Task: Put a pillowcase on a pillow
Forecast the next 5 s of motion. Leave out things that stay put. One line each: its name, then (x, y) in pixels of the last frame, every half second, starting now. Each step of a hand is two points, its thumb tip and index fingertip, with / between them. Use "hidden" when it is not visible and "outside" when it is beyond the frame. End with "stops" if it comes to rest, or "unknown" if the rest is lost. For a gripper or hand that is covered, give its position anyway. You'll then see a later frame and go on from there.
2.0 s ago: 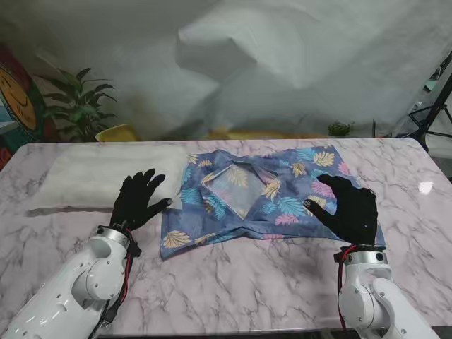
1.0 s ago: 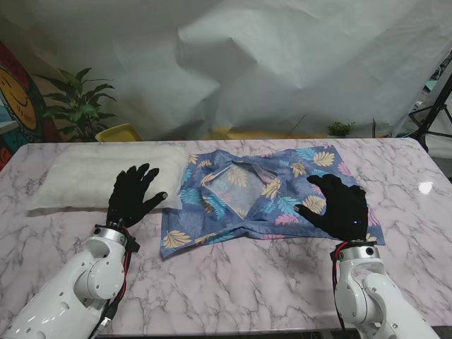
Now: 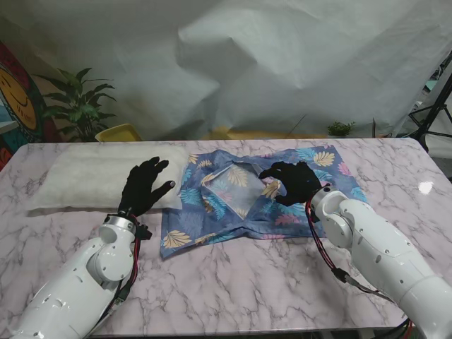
blue leaf-patterned pillowcase: (269, 198) (269, 198) (269, 198) (269, 198) (269, 198) (270, 198) (270, 201) (267, 204) (265, 209) stops
left robot hand: (174, 184)/(168, 162) (174, 187)/(169, 166) (173, 188)/(167, 167) (173, 189)/(167, 168) (172, 190)/(167, 169) (169, 189)/(163, 169) (169, 189)/(163, 170) (164, 186)/(159, 166) (157, 187)/(153, 166) (145, 197)/(142, 175) (124, 205)/(121, 170)
right robot hand: (276, 199)/(259, 177) (282, 197)/(264, 179) (275, 198)/(259, 183) (275, 202)/(266, 193) (278, 205)/(270, 196) (276, 201)/(268, 190) (276, 194)/(270, 186) (271, 191)/(261, 182) (278, 213)/(264, 202) (280, 208)/(268, 201) (272, 199)/(261, 194)

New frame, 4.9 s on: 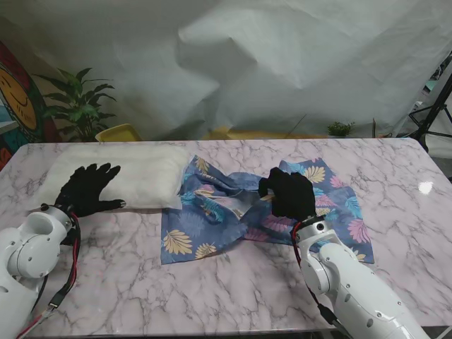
white pillow: (113, 177) (113, 177) (113, 177) (112, 176) (124, 176) (155, 177) (171, 182) (168, 194) (174, 194) (180, 195) (194, 201)
left robot hand: (124, 204)/(119, 168) (124, 213)/(127, 177) (132, 208)/(136, 174) (131, 196)/(135, 173) (139, 188)/(144, 171) (160, 182)/(170, 165) (169, 183)/(182, 168) (160, 191)/(177, 182) (171, 190)/(187, 180) (182, 189)/(197, 178) (198, 203)/(212, 193)
right robot hand: (272, 199)/(261, 194) (270, 200)/(259, 195) (272, 201)/(262, 196) (273, 202)/(263, 197) (273, 202)/(263, 197) (273, 202)/(263, 197) (274, 202)/(263, 197) (275, 202)/(265, 197) (268, 205)/(258, 200) (261, 207)/(251, 203) (255, 210)/(244, 207)

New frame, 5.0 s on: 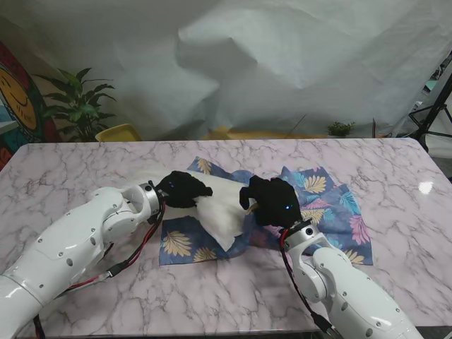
white pillow: (194, 201) (203, 197) (201, 198) (203, 206) (207, 212) (209, 214) (210, 215) (210, 214) (210, 213) (212, 211) (221, 210)
left robot hand: (198, 203)/(212, 193) (213, 196)/(225, 182) (216, 194)/(223, 177) (226, 210)/(233, 193) (227, 220)/(234, 202) (230, 227)/(235, 208) (232, 229)/(236, 209) (230, 227)/(235, 207) (230, 225)/(234, 206) (230, 216)/(231, 199) (239, 221)/(239, 201)
right robot hand: (255, 210)/(244, 207) (249, 214)/(238, 211) (246, 214)/(236, 211) (241, 211)/(231, 205) (236, 216)/(226, 193) (250, 212)/(239, 181) (265, 207)/(252, 183) (261, 210)/(253, 198) (259, 189)/(252, 180) (247, 177)/(241, 169) (244, 183)/(238, 176)

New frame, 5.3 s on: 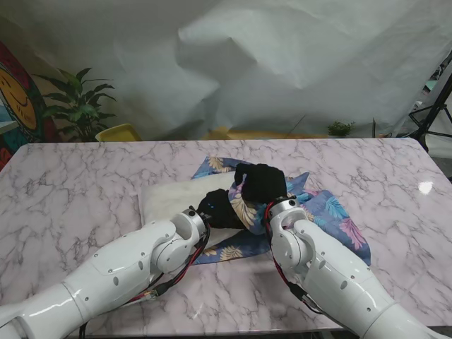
white pillow: (227, 210) (230, 210) (231, 210) (232, 209) (233, 208) (235, 205) (242, 203) stops
blue leaf-patterned pillowcase: (270, 213) (272, 213) (273, 212) (274, 211) (275, 210) (274, 208) (274, 203) stops
left robot hand: (246, 226)/(244, 203) (227, 225)/(226, 185) (222, 224)/(225, 187) (217, 223)/(224, 190) (214, 220)/(223, 193) (218, 209)/(220, 194) (230, 206)/(228, 190) (235, 206)/(231, 190) (235, 204)/(232, 190) (236, 201)/(233, 188) (238, 200)/(235, 187)
right robot hand: (243, 188)/(237, 182) (256, 186)/(251, 177) (255, 188)/(249, 179) (254, 189)/(248, 181) (253, 190)/(247, 182) (252, 187)/(247, 178) (247, 180)/(243, 170) (236, 188)/(237, 170) (256, 199)/(267, 178) (267, 215)/(284, 192) (269, 220)/(289, 194)

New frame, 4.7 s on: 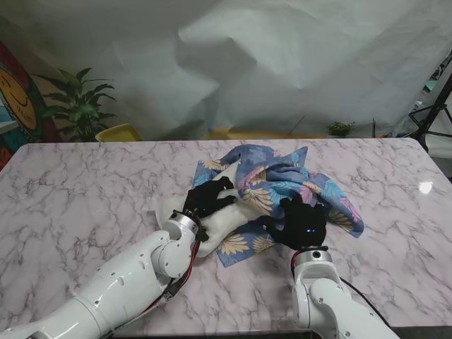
white pillow: (244, 202) (244, 202) (245, 202) (248, 202) (250, 203) (245, 209) (242, 213) (243, 211) (244, 208) (242, 212) (242, 212)
blue leaf-patterned pillowcase: (274, 199) (274, 199) (274, 199) (274, 198) (274, 199) (271, 203) (269, 206) (269, 204) (270, 200) (270, 207) (269, 207)
left robot hand: (237, 199)/(233, 186) (239, 200)/(236, 187) (239, 199)/(236, 187) (238, 197)/(238, 181) (236, 197)/(241, 177) (234, 204)/(239, 187) (233, 208)/(238, 194) (235, 209)/(240, 195) (237, 209)/(241, 194) (235, 214)/(241, 198) (233, 211)/(240, 196)
right robot hand: (266, 225)/(282, 202) (271, 217)/(294, 187) (275, 208)/(279, 187) (255, 209)/(256, 190) (239, 210)/(239, 191) (252, 203)/(248, 181) (260, 198)/(254, 181) (250, 186)/(245, 176) (234, 173)/(229, 165) (242, 185)/(236, 174) (267, 187)/(272, 169)

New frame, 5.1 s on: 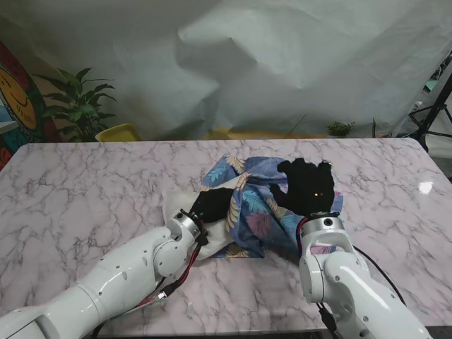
white pillow: (242, 211) (243, 218) (245, 224) (246, 230) (244, 230) (246, 232) (252, 230) (259, 226) (259, 227) (261, 230) (260, 220)
blue leaf-patterned pillowcase: (268, 206) (257, 199) (246, 192) (236, 187) (234, 189) (233, 191) (229, 193) stops
left robot hand: (233, 210)/(239, 195) (240, 216)/(244, 203) (247, 222)/(249, 212) (248, 222)/(249, 215) (226, 195)/(224, 188) (223, 207)/(221, 202) (226, 208)/(223, 203) (227, 192)/(222, 186) (204, 183)/(200, 169) (190, 189)/(185, 171) (189, 190)/(184, 172)
right robot hand: (272, 187)/(279, 167) (272, 185)/(275, 169) (272, 183)/(271, 170) (273, 182)/(269, 173) (282, 187)/(279, 179) (270, 202)/(266, 193) (265, 203)/(263, 186) (260, 228)/(269, 190) (257, 279)/(251, 227) (254, 294)/(244, 241) (268, 269)/(242, 227)

